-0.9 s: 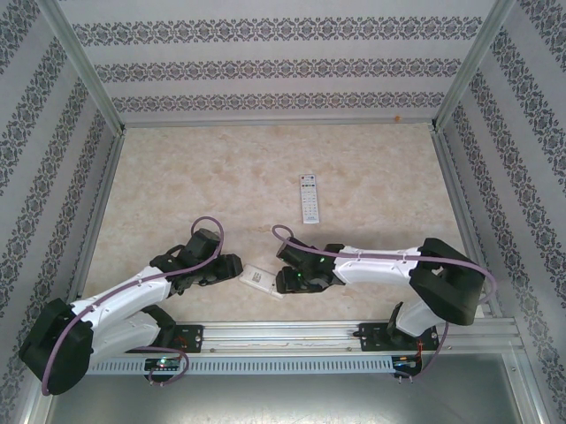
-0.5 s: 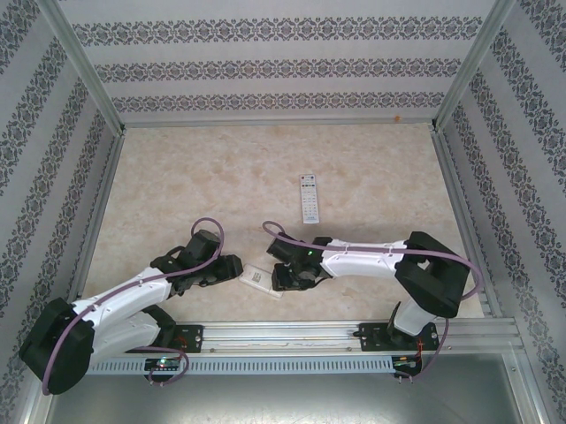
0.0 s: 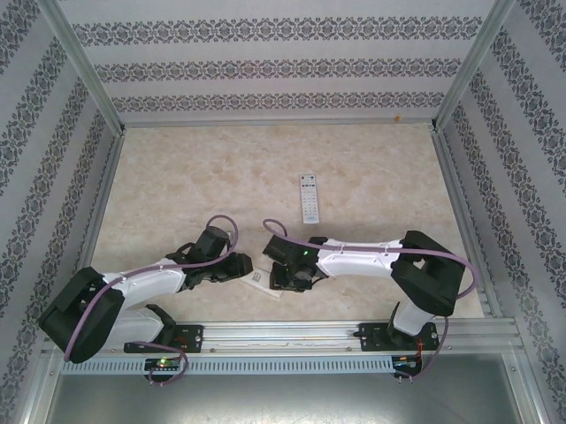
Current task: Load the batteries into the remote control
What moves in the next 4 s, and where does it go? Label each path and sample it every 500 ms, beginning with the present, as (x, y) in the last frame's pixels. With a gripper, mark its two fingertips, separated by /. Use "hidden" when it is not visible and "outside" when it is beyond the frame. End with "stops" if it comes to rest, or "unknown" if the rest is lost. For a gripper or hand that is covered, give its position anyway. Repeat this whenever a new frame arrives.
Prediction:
short white remote with display: (263, 281) (263, 277) (263, 277) (248, 272) (233, 267) hidden hidden (215, 203) (215, 203)
robot's left gripper: (246, 270)/(254, 267) (223, 252)/(243, 245) (206, 259)/(225, 248) (216, 262)/(228, 250) (230, 250)/(232, 247) (215, 213)/(220, 211) (214, 189)/(218, 190) (216, 190)/(231, 192) (181, 188)/(215, 182)
robot's right gripper: (271, 286)/(283, 288) (258, 269)/(285, 263) (254, 289)/(269, 268) (241, 268)/(251, 261) (223, 267)/(235, 262) (254, 219)/(274, 219) (293, 215)/(314, 222) (317, 215)/(338, 224) (374, 206)/(403, 216)

